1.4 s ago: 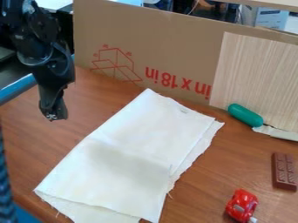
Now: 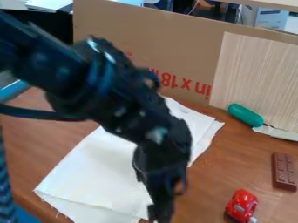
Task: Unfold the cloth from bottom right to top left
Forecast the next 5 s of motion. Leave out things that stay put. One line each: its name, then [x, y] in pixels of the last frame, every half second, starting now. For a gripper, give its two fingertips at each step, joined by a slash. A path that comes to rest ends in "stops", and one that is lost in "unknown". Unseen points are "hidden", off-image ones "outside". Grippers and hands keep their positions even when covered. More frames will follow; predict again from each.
white cloth: [131, 161] [131, 161] [131, 161] [131, 161] [131, 161] [131, 161] [131, 161] [130, 161] [129, 161] [109, 157] [90, 152]
black robot gripper: [153, 221]/[164, 221] [155, 221]/[168, 221] [157, 221]/[172, 221] [155, 221]/[169, 221] [152, 216]/[165, 221] [146, 213]/[162, 221] [139, 209]/[156, 221] [124, 180]/[136, 190] [102, 135]/[106, 135] [57, 119]/[61, 118] [12, 102]/[15, 101]

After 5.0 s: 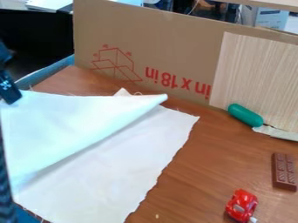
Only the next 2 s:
white cloth: [90, 152] [86, 148] [81, 145] stops

